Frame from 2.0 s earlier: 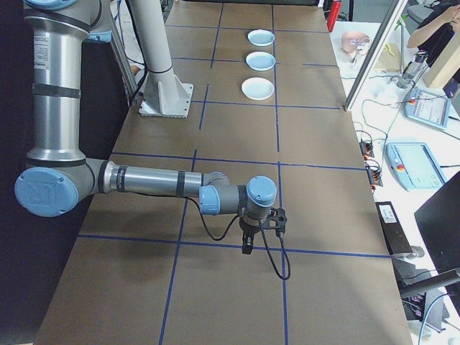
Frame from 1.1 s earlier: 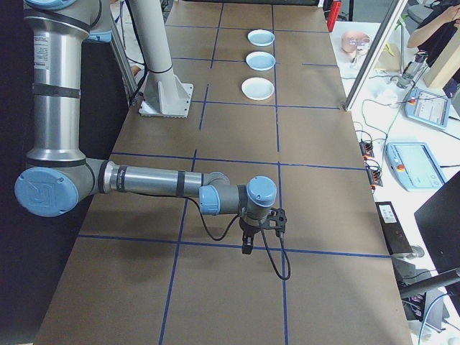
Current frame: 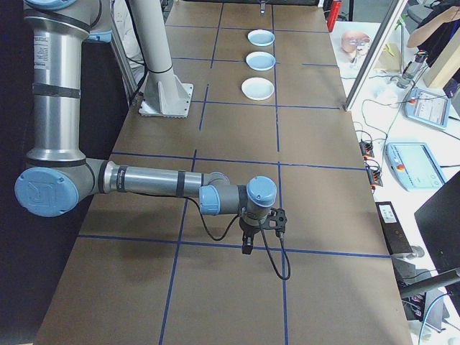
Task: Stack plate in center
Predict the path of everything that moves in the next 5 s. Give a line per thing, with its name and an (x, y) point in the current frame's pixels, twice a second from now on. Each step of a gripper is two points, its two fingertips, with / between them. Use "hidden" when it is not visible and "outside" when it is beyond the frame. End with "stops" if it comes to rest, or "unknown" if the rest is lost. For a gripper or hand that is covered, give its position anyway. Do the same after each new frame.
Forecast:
light blue plate: (261, 37) (261, 37) (261, 37) (261, 37) (262, 34) (262, 31) (264, 38) (266, 51) (264, 55) stops
right gripper: (262, 14)/(262, 11) (263, 21)/(263, 18) (263, 28)/(263, 25) (263, 34)/(263, 30) (263, 30)/(263, 27) (264, 26)/(264, 24) (265, 32)/(265, 30) (268, 44)/(268, 43) (267, 49)/(267, 48) stops

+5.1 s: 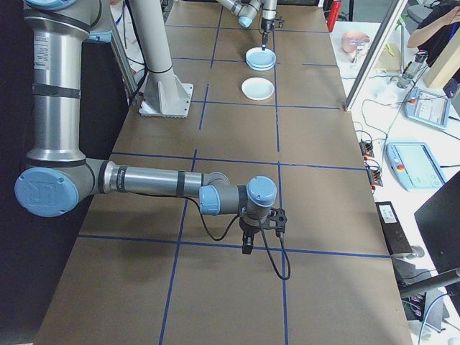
right gripper: (263, 50)/(263, 49) (262, 50)/(262, 48) (262, 49)/(262, 47) (262, 49)/(262, 47) (263, 49)/(263, 47) (264, 49)/(264, 47) (266, 49)/(266, 47) (268, 50)/(268, 47) (268, 60)/(268, 57) (266, 69)/(266, 66) (261, 75)/(261, 71)

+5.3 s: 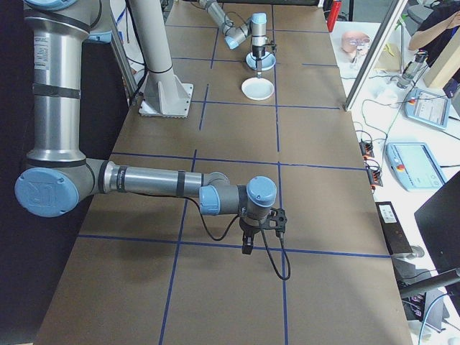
white plate: (257, 88) (259, 87) (260, 86) (261, 83) (265, 65) (266, 55) (264, 53) (263, 54) (263, 54) (261, 57) (260, 60)
right gripper: (259, 78)/(259, 75) (259, 78)/(259, 75) (260, 78)/(260, 76) (261, 75)/(261, 74) (265, 57)/(265, 56) (267, 47)/(267, 45) (265, 45)/(265, 44) (264, 46)/(264, 44) (264, 46)/(264, 45) (264, 47)/(264, 45) (264, 44)/(264, 40)

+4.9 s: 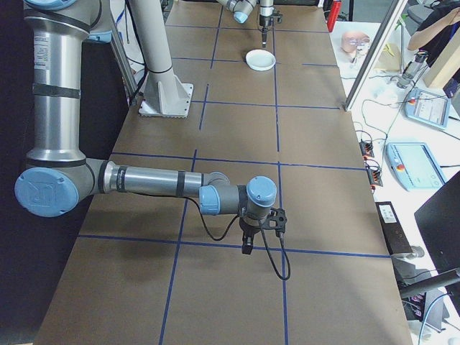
right gripper: (264, 48)/(264, 45) (266, 33)/(266, 29) (269, 17)/(269, 14) outside outside outside outside outside outside outside outside

